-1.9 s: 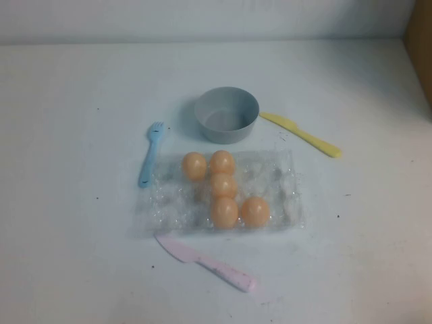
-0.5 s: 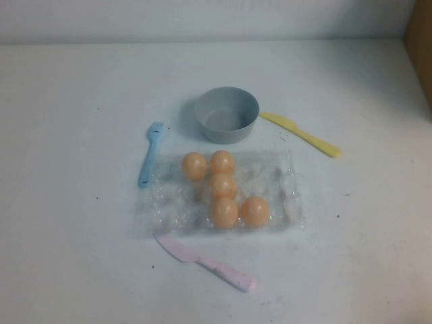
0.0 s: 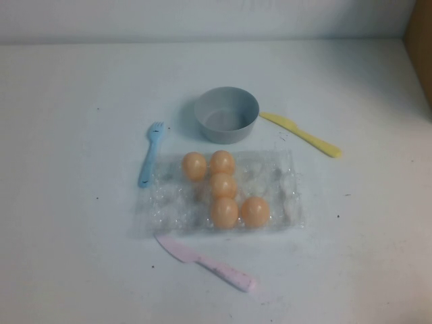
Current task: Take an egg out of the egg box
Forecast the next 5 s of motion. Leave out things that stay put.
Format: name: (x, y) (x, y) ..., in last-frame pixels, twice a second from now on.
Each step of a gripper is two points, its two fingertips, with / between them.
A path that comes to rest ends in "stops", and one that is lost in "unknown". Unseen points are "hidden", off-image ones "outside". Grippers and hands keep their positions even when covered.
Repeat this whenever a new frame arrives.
robot's left gripper: outside outside (57, 165)/(57, 165) (134, 139)/(135, 140) (160, 138)/(165, 159) (172, 121)/(182, 156) (205, 130)/(213, 167) (222, 185)/(223, 223) (224, 192)/(227, 230) (227, 197)/(229, 233) (229, 201)/(230, 225)

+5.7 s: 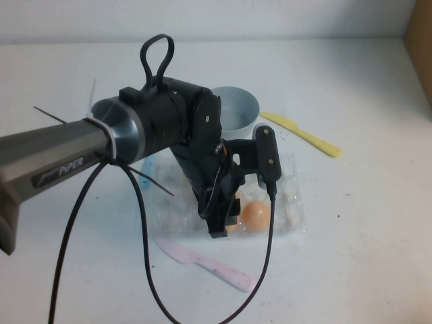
brown egg: (227, 217) (225, 209) (225, 211) (225, 214) (226, 214) (226, 214) (226, 214) (226, 214) (226, 214) (227, 217) (225, 209)
robot's left gripper: (228, 203)/(229, 220) (225, 191)/(226, 208) (225, 166)/(227, 182) (209, 204)/(212, 227) (219, 197)/(222, 236) (218, 202)/(221, 234) (224, 195)/(226, 226) (226, 202)/(228, 232) (227, 201)/(229, 230) (227, 206)/(228, 231) (227, 200)/(228, 222)

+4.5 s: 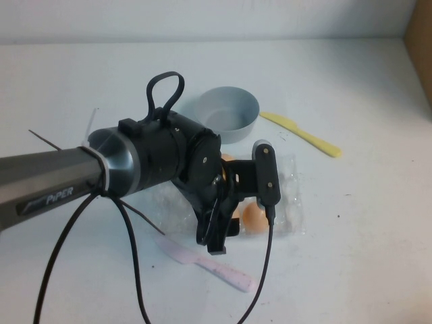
brown egg: (227, 217) (225, 209) (228, 173) (225, 116) (213, 97) hidden (217, 125) stops
robot's left gripper: (227, 206)/(228, 231) (227, 200)/(228, 222) (224, 184)/(226, 208) (213, 82)/(226, 100) (211, 89)/(225, 102) (206, 88)/(229, 108) (197, 54)/(199, 56) (111, 123)/(111, 124) (72, 160)/(72, 160) (41, 205)/(42, 205) outside

